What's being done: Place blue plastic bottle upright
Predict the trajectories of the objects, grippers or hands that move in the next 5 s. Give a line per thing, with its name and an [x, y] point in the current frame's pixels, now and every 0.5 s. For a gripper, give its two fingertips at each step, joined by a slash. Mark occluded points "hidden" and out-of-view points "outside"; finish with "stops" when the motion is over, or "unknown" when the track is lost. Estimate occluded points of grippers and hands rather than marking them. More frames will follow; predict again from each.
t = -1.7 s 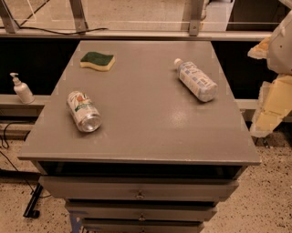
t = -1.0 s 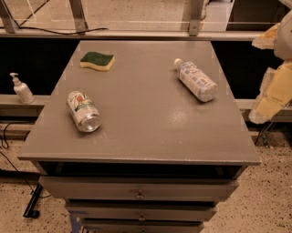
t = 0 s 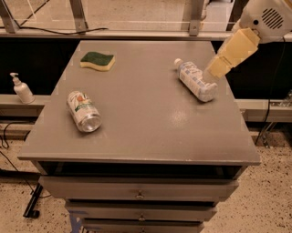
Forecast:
clear plastic bottle with blue and white label: [197, 81] [197, 81] [197, 81] [197, 81] [197, 81] [197, 81] [197, 81] [199, 78] [202, 72] [209, 68] [216, 59]
robot gripper with yellow fingers: [206, 79]/[232, 31] [202, 77]/[229, 31] [183, 70]/[209, 34] [160, 63]/[183, 39] [154, 69]/[175, 49] [158, 79]/[179, 61] [169, 82]/[188, 69] [178, 79]/[193, 69] [180, 72]/[194, 62] [185, 67]/[199, 57] [191, 54]/[204, 42]

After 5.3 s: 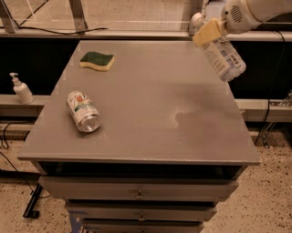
clear plastic bottle with blue and white label: [220, 51] [210, 36] [190, 24] [197, 34] [201, 45] [195, 47] [192, 46] [190, 60] [189, 71] [189, 76] [189, 78]
robot gripper with yellow fingers: [195, 42]/[208, 30] [191, 24]/[201, 14] [174, 7]/[183, 1] [183, 19]/[192, 10] [189, 31]/[198, 21] [183, 39]/[194, 27] [180, 39]/[190, 26] [180, 55]/[189, 40] [179, 68]/[188, 52] [180, 72]/[189, 56] [181, 75]/[191, 58]

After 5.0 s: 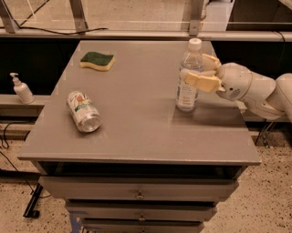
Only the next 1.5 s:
robot gripper with yellow fingers: [181, 75]/[191, 58] [185, 87]/[193, 51] [203, 87]/[213, 40] [221, 83]/[233, 32]

